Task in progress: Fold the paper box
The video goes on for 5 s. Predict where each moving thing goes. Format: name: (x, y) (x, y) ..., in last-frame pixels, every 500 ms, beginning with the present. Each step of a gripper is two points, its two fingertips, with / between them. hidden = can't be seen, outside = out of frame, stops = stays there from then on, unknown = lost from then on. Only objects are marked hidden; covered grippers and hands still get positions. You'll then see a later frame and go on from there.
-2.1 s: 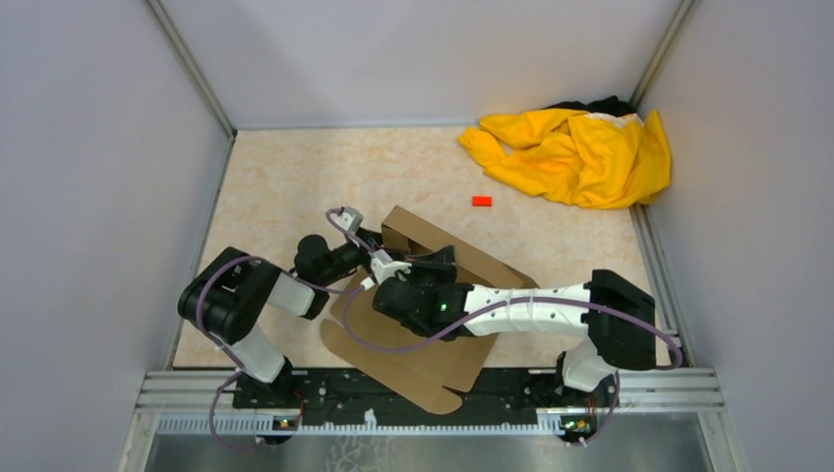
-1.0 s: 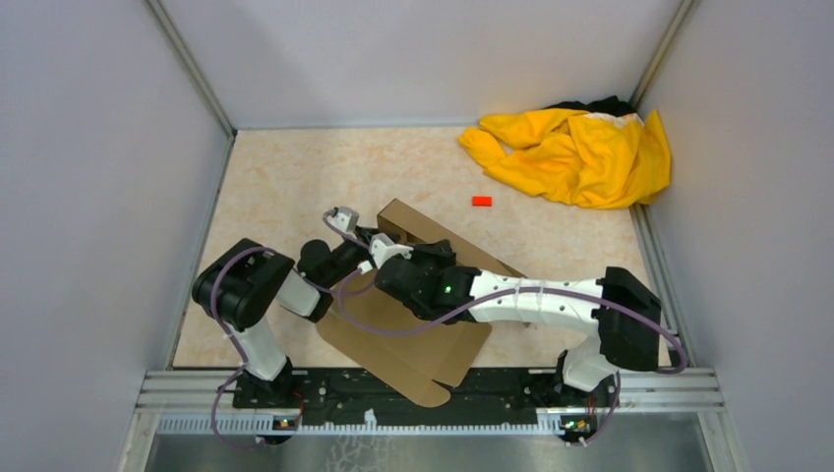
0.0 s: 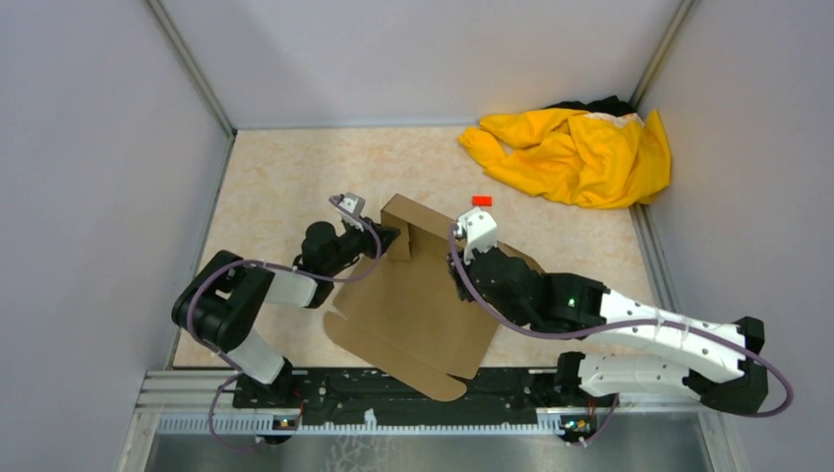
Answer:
brown cardboard box: (426, 299) (434, 292) (436, 290) (439, 287) (441, 278) (442, 260) (444, 242) (440, 242) (428, 275) (424, 285) (424, 287)
robot's left gripper: (391, 226)/(398, 229) (393, 224)/(398, 226) (392, 226)/(397, 227) (392, 226)/(398, 228) (392, 223)/(398, 224) (390, 213)/(397, 213) (377, 219)/(385, 220) (373, 230)/(380, 231) (365, 239)/(372, 241) stops
robot's right gripper: (451, 266)/(465, 258) (433, 299)/(443, 294) (434, 276)/(443, 277) (423, 262)/(430, 266) (418, 251)/(424, 254) (428, 235)/(437, 236) (495, 224)/(509, 225) (532, 224)/(543, 228) (532, 231)/(543, 234) (523, 239)/(528, 240) (519, 238)/(520, 238)

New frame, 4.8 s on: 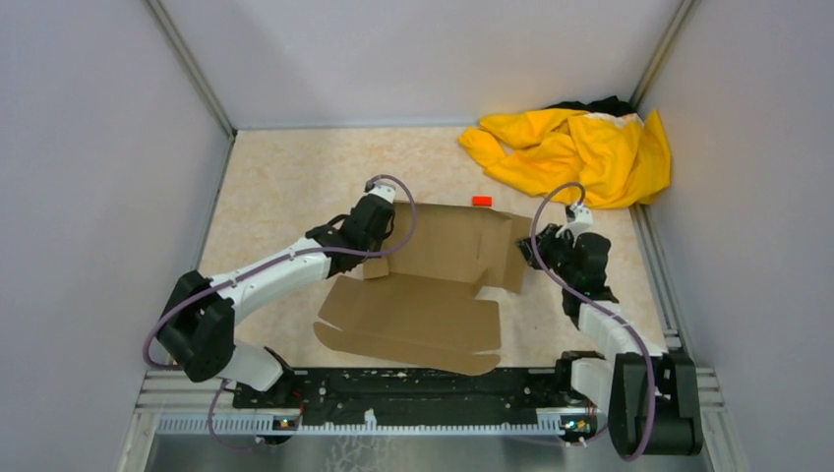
robot's right gripper: (519, 239)/(520, 239) (516, 240)/(516, 240) (496, 240)/(496, 240) (485, 244)/(492, 242) (482, 242)/(492, 239) (480, 241)/(488, 238) (474, 248)/(485, 244) (481, 253)/(489, 250) (479, 252)/(485, 250) (479, 249)/(485, 247) (479, 243)/(483, 243)

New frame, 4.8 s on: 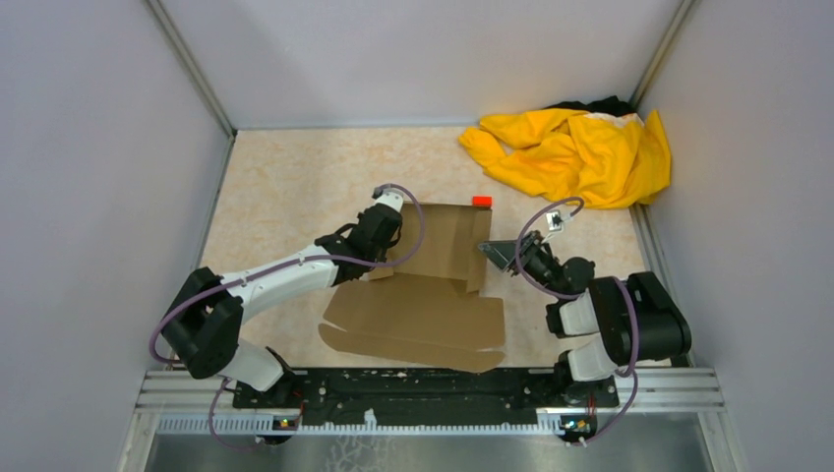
brown cardboard box: (418, 287) (423, 280) (430, 270) (433, 264) (435, 267) (441, 292) (455, 296) (457, 291) (459, 284) (461, 278) (462, 276)
robot's left gripper: (370, 239)/(377, 242) (370, 239)/(378, 242) (371, 241)/(378, 244) (371, 243)/(378, 245) (366, 249)/(374, 252) (372, 253)/(379, 256) (381, 265)/(389, 269) stops
robot's right gripper: (479, 242)/(484, 241) (478, 241)/(485, 240) (479, 240)/(489, 239) (471, 235)/(485, 234) (462, 227)/(471, 225) (483, 250)/(490, 248) (475, 249)/(485, 245) (485, 235)/(497, 232) (476, 225)/(486, 221) (466, 219)/(476, 212) (466, 213)/(476, 208)

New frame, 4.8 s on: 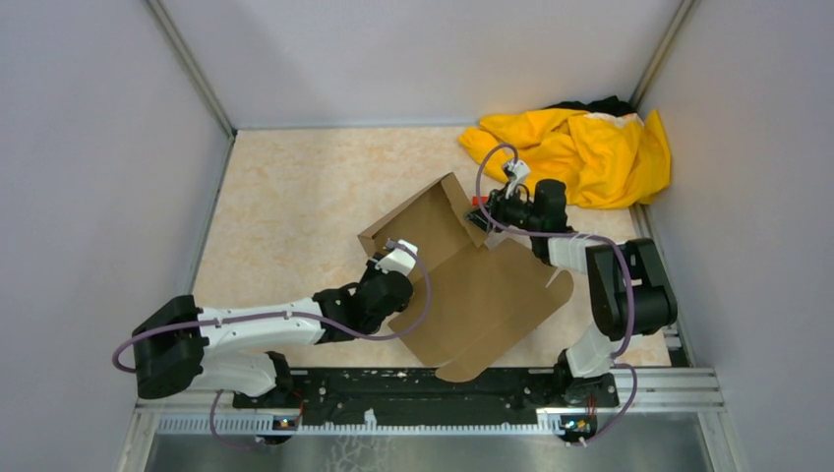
brown cardboard box: (461, 276) (462, 276) (464, 274) (467, 291) (466, 299) (458, 304) (449, 299) (439, 290) stops
robot's left gripper: (379, 268)/(388, 273) (378, 269)/(388, 273) (379, 269)/(388, 273) (383, 270)/(392, 276) (384, 271)/(393, 276) (380, 275)/(389, 280) (365, 267)/(374, 271) (364, 257)/(374, 260) (345, 223)/(357, 225) (366, 167)/(395, 176) (382, 159)/(404, 165)
robot's right gripper: (465, 216)/(473, 210) (470, 212)/(482, 207) (470, 213)/(486, 208) (465, 217)/(490, 206) (470, 229)/(495, 218) (476, 244)/(498, 237) (481, 244)/(504, 234) (503, 241)/(533, 235) (512, 229)/(542, 237) (502, 226)/(532, 232) (445, 245)/(473, 242)

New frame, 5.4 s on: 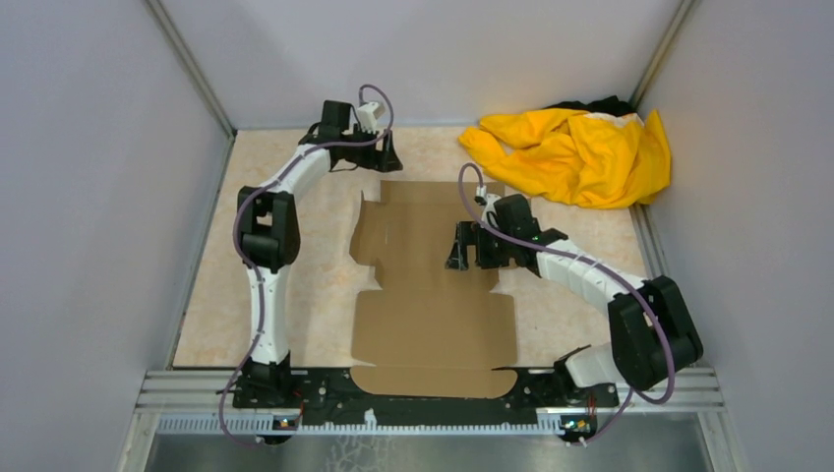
brown cardboard box: (438, 289) (438, 289) (439, 290) (439, 292) (439, 292) (438, 292) (452, 292) (451, 259) (449, 260) (448, 265) (447, 270)
robot's left gripper: (383, 162)/(402, 167) (399, 175)/(412, 180) (408, 182)/(415, 185) (408, 185)/(412, 188) (407, 186)/(413, 191) (406, 197)/(408, 199) (386, 208)/(386, 208) (368, 197)/(368, 197) (366, 207)/(366, 207) (374, 226)/(374, 226) (385, 239)/(385, 239)
robot's right gripper: (447, 265)/(475, 262) (443, 270)/(469, 268) (444, 276)/(469, 274) (443, 277)/(467, 275) (441, 276)/(466, 274) (441, 274)/(465, 272) (451, 266)/(476, 264) (476, 232)/(503, 233) (499, 210)/(524, 220) (501, 185)/(513, 196) (493, 170)/(501, 182)

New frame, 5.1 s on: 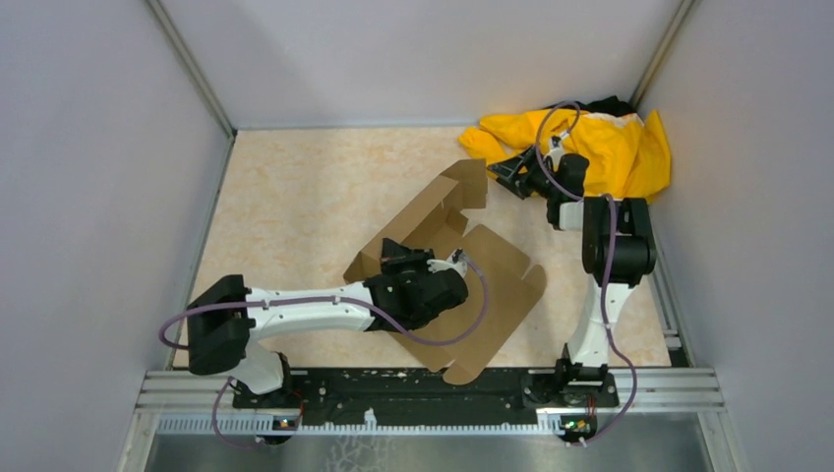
robot's left gripper: (386, 240)/(386, 240) (385, 240)/(385, 240) (383, 241)/(383, 241) (382, 240)/(382, 240) (383, 242)/(383, 242) (387, 246)/(387, 246) (392, 249)/(392, 249) (393, 250)/(393, 250) (396, 253)/(396, 253) stops
robot's right gripper: (488, 167)/(496, 178) (471, 185)/(477, 193) (469, 186)/(473, 191) (468, 192)/(470, 196) (465, 209)/(466, 213) (454, 223)/(457, 227) (451, 230)/(455, 234) (451, 228)/(456, 232) (432, 229)/(438, 233) (433, 230)/(438, 234) (447, 241)/(452, 245)

